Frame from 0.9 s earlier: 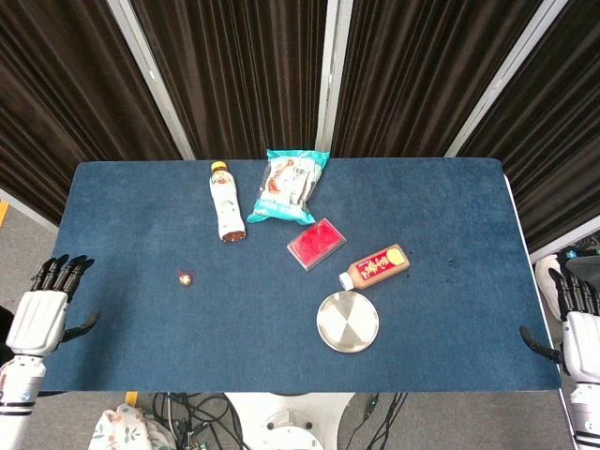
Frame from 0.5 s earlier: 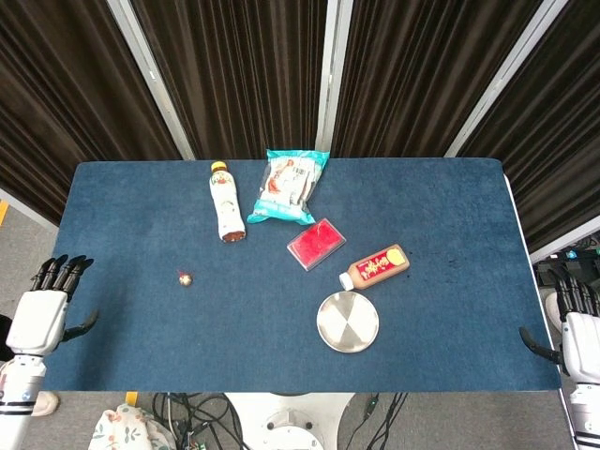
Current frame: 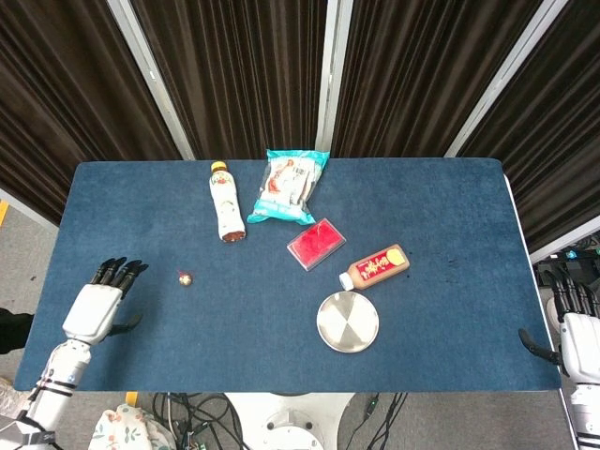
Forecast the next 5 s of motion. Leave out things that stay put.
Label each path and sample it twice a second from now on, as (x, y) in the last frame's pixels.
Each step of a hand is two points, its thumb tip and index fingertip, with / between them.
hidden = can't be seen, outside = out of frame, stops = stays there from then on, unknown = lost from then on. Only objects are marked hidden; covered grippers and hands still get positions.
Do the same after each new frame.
left robot hand: (142, 315)/(148, 265) (170, 307)/(181, 266) (184, 303)/(194, 269) (185, 293)/(190, 274) (184, 286)/(187, 275) (181, 284)/(183, 274) (179, 282)/(181, 274) (179, 282)/(181, 272) (179, 281)/(180, 272) (181, 279)/(181, 272) (180, 272)/(179, 265)
right robot hand: (520, 330)/(546, 271) (506, 331)/(527, 273) (504, 331)/(523, 272) (505, 333)/(523, 274) stops

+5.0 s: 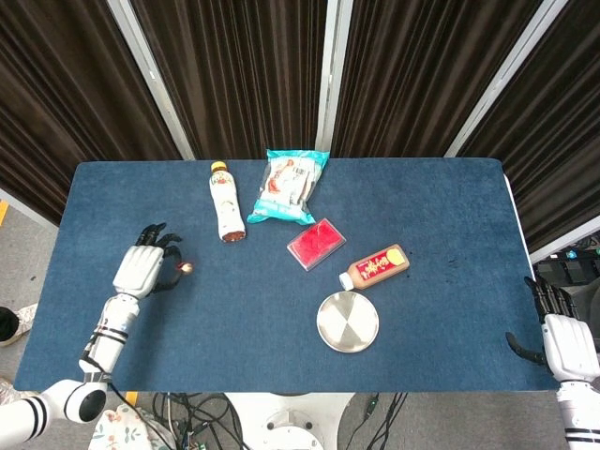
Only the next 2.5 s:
small gold bell with red string: (186, 268) (180, 278) (191, 287) (183, 281) (180, 280) (179, 279)
left robot hand: (180, 272)/(179, 265) (173, 280)/(172, 272) (184, 289)/(186, 280) (176, 283)/(177, 276) (176, 282)/(184, 254) (149, 290)/(148, 241)

